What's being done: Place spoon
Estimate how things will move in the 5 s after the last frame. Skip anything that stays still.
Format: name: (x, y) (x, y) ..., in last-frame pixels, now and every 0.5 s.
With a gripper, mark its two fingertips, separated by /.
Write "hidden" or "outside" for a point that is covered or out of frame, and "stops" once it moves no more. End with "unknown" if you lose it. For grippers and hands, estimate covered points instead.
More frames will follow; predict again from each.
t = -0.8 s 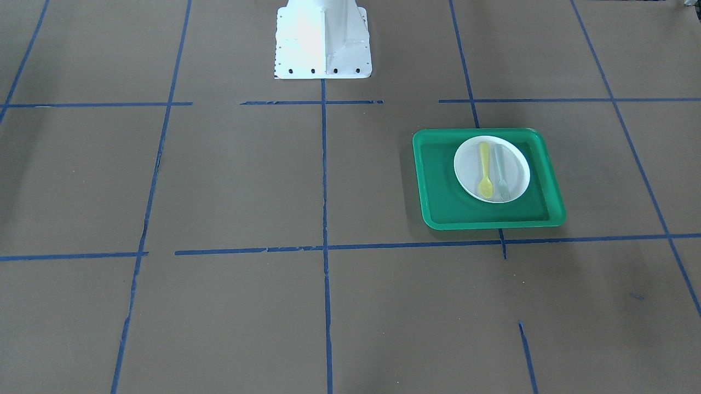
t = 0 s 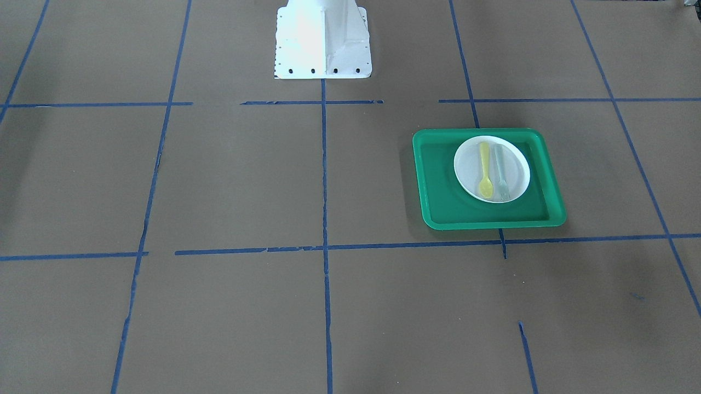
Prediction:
yellow plastic spoon: (485, 172) (485, 172) (485, 172) (485, 172) (485, 172) (485, 172) (484, 171) (472, 165) (461, 160) (452, 163) (445, 171)
robot's left gripper: outside outside/(690, 185) (604, 199)/(566, 191) (517, 182)/(483, 176) (499, 176)/(467, 171) (495, 175)/(466, 171) (489, 175)/(469, 172) (479, 172)/(474, 171) (466, 160)/(460, 159) (442, 169)/(437, 169) (438, 175)/(433, 176)

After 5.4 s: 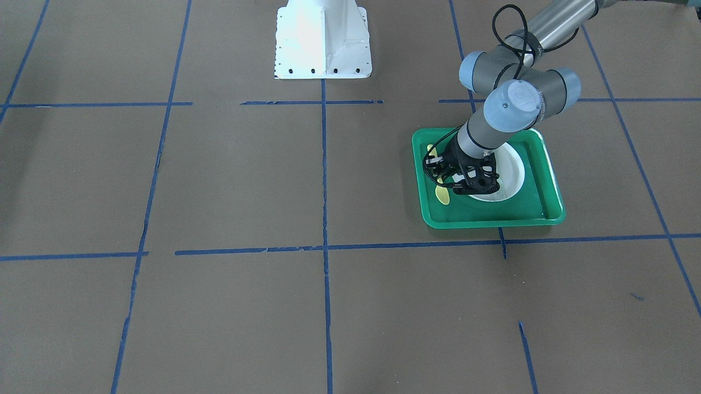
robot's left gripper: (438, 178)/(431, 178) (445, 181)/(428, 180) (470, 190)/(448, 189) (549, 203)/(523, 201) (655, 197)/(622, 193) outside/(696, 174) outside outside outside stops

